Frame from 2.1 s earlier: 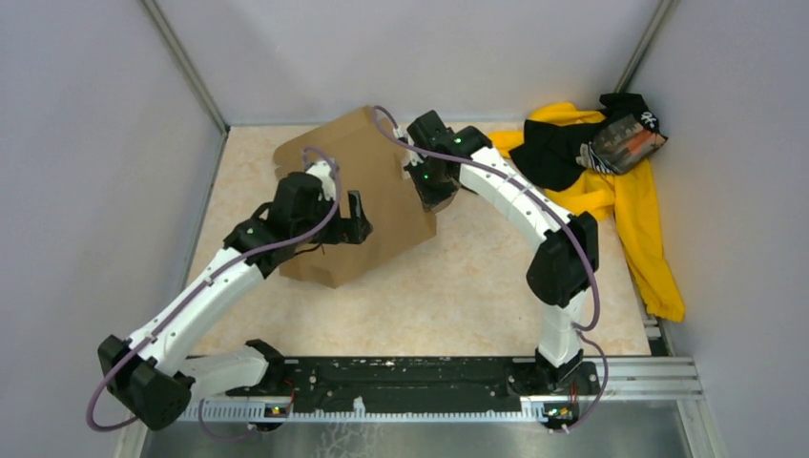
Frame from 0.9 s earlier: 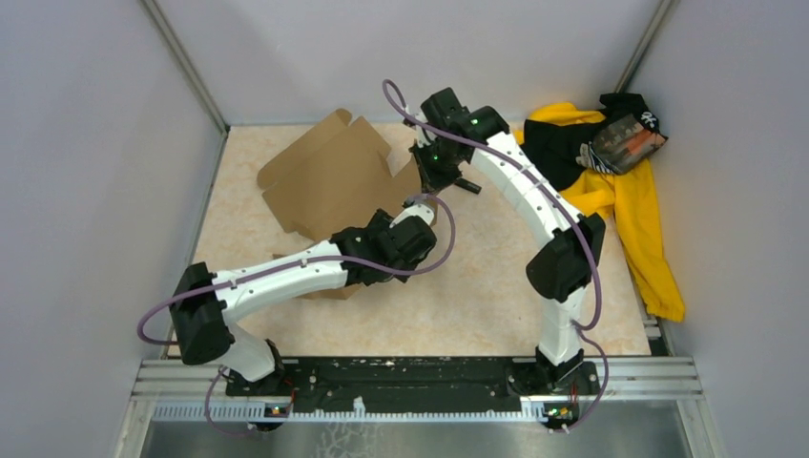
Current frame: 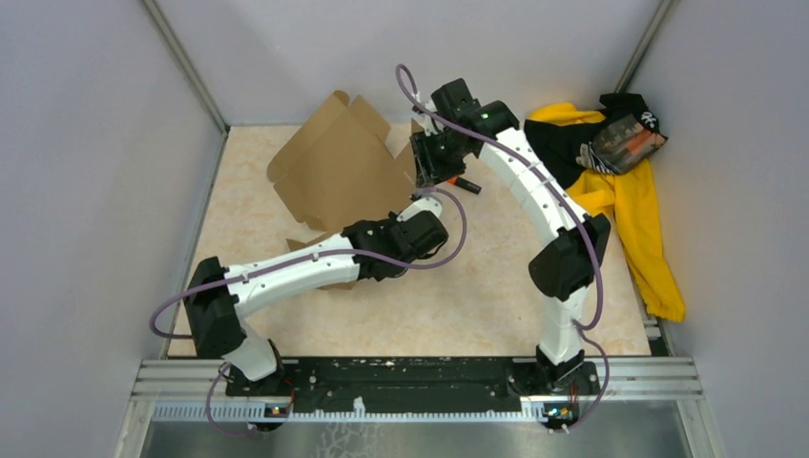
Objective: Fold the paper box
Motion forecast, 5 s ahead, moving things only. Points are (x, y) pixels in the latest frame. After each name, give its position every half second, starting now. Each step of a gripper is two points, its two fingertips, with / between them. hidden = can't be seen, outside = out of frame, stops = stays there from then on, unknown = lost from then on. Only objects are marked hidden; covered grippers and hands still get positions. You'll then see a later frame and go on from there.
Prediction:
brown cardboard box: (348, 187) (351, 175) (339, 176) (341, 206) (344, 237) (345, 238) (344, 239) (344, 239) (345, 240) (346, 241) (353, 244)
robot's left gripper: (390, 242)/(390, 242) (388, 205)/(388, 205) (389, 179)/(389, 179) (401, 191)/(401, 191) (403, 194)/(403, 194) (401, 185)/(401, 185) (396, 184)/(396, 184) (393, 182)/(393, 182) (391, 179)/(391, 179) (388, 178)/(388, 178) (370, 177)/(387, 159)
robot's right gripper: (419, 186)/(434, 182) (460, 155)/(487, 152) (464, 164)/(491, 158) (467, 166)/(494, 158) (441, 177)/(461, 165) (438, 184)/(456, 173) (388, 198)/(403, 184) (390, 199)/(401, 187) (391, 204)/(399, 194) (400, 198)/(401, 197) (405, 196)/(405, 195)

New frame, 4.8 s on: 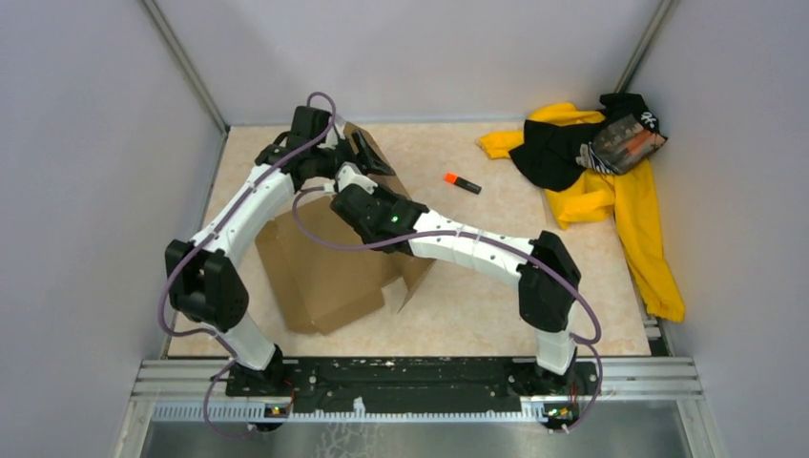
brown cardboard box: (346, 242) (370, 246) (394, 248) (396, 253) (395, 254) (394, 256) (393, 257) (391, 259) (392, 263) (393, 268) (394, 272)
robot's left gripper: (377, 188)/(393, 171) (328, 158)/(342, 140) (337, 173)/(349, 157) (341, 151)/(352, 136) (372, 141)/(374, 137) (380, 156)/(382, 154) (393, 162)/(395, 160) (396, 175)/(398, 174) (388, 187)/(390, 186) (353, 164)/(362, 157) (369, 163)/(373, 158)
robot's right gripper: (403, 196)/(404, 196) (431, 203)/(432, 202) (446, 209)/(446, 208) (449, 214)/(449, 214) (446, 219)/(446, 218) (448, 222)/(448, 221) (448, 222)/(448, 222) (452, 227)/(453, 227) (450, 230)/(450, 230) stops

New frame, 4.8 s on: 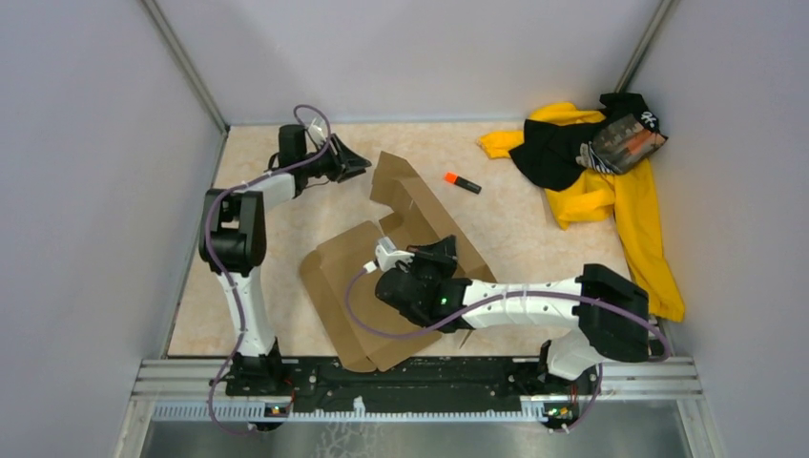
brown cardboard box: (394, 271) (394, 274) (393, 276) (395, 277) (396, 280) (394, 282) (391, 286) (387, 290) (379, 291) stops
robot's left gripper: (365, 169)/(370, 163) (387, 162)/(391, 157) (395, 184)/(399, 180) (398, 180)/(401, 177) (401, 192)/(405, 189) (397, 210)/(401, 208) (391, 218)/(396, 215) (376, 223)/(381, 220) (371, 225)/(376, 223) stops
robot's right gripper: (452, 235)/(452, 235) (447, 239)/(447, 238) (448, 240)/(448, 239) (454, 241)/(454, 241) (454, 241)/(454, 240) (455, 242)/(455, 241) (452, 247)/(452, 247) (441, 250)/(441, 249) (427, 255)/(427, 255) stops

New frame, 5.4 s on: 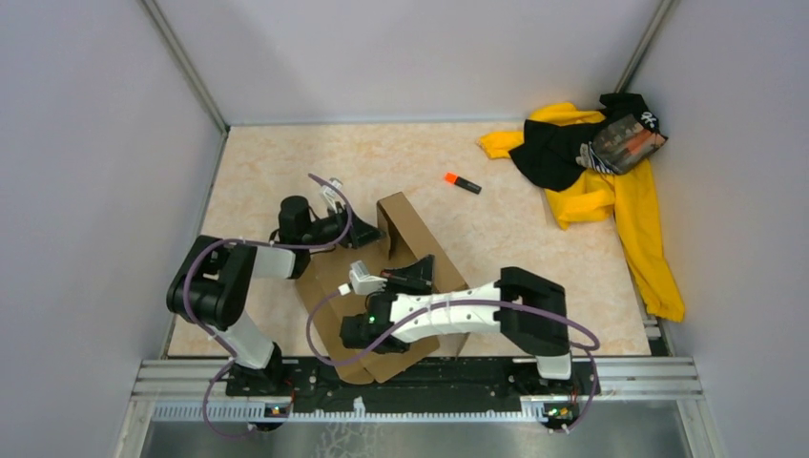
brown cardboard box: (382, 291) (381, 290) (380, 289) (379, 288) (380, 284) (382, 272) (408, 244) (411, 241) (403, 247) (401, 239) (404, 227)
robot's left gripper: (376, 230)/(385, 233) (374, 222)/(384, 226) (374, 214)/(385, 218) (380, 213)/(384, 214) (384, 209)/(388, 211) (369, 204)/(373, 205) (360, 197)/(361, 197) (364, 193)/(365, 193) (349, 210)/(351, 210) (350, 228)/(354, 228) (346, 218)/(354, 220)
robot's right gripper: (430, 255)/(430, 255) (421, 255)/(421, 254) (418, 255)/(418, 255) (416, 255)/(416, 255) (418, 254)/(419, 253) (407, 259)/(416, 246) (436, 216)/(457, 207) (462, 204)/(483, 198) (467, 193)/(489, 188) (470, 211)/(492, 206) (490, 216)/(510, 217)

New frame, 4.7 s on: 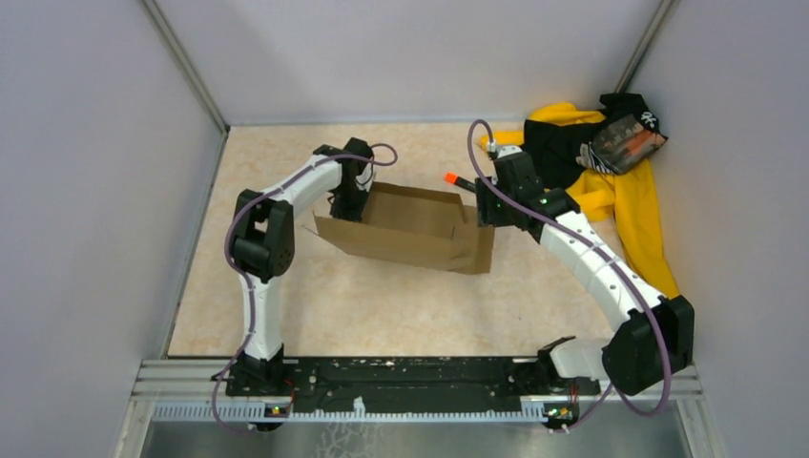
robot's left gripper: (348, 233)/(352, 234) (345, 218)/(354, 220) (342, 214)/(352, 216) (346, 205)/(357, 206) (355, 172)/(368, 173) (329, 141)/(346, 139) (337, 163)/(354, 161) (342, 208)/(359, 207) (354, 248)/(370, 247) (352, 250)/(369, 248) (341, 232)/(358, 228)
robot's right gripper: (480, 216)/(501, 213) (494, 225)/(514, 228) (494, 230)/(513, 235) (488, 228)/(506, 232) (485, 232)/(503, 235) (475, 209)/(493, 211) (456, 206)/(473, 205) (449, 211)/(467, 209) (437, 220)/(453, 216) (426, 230)/(442, 224) (407, 254)/(423, 247)

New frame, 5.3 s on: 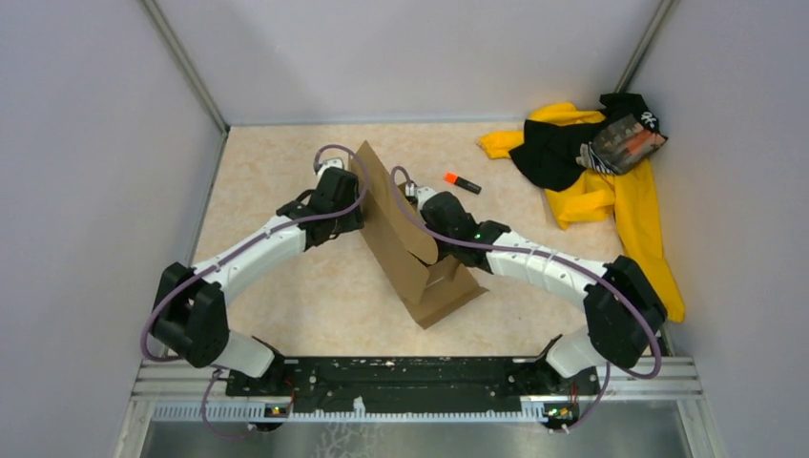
brown cardboard box: (412, 240) (412, 244) (410, 242) (410, 239) (410, 237) (411, 237) (410, 241) (396, 250) stops
robot's left gripper: (342, 221)/(358, 218) (343, 194)/(358, 190) (334, 183)/(348, 179) (334, 187)/(348, 183) (333, 191)/(347, 187) (334, 217)/(348, 213) (344, 227)/(357, 223) (369, 187)/(381, 184) (384, 174)/(393, 172) (355, 189)/(368, 187) (325, 207)/(358, 204)
robot's right gripper: (398, 261)/(414, 254) (382, 269)/(399, 262) (417, 220)/(436, 214) (424, 205)/(439, 192) (423, 188)/(437, 175) (418, 198)/(433, 185) (378, 238)/(392, 220) (359, 258)/(376, 238) (350, 244)/(371, 224) (364, 234)/(387, 215) (361, 234)/(383, 215)

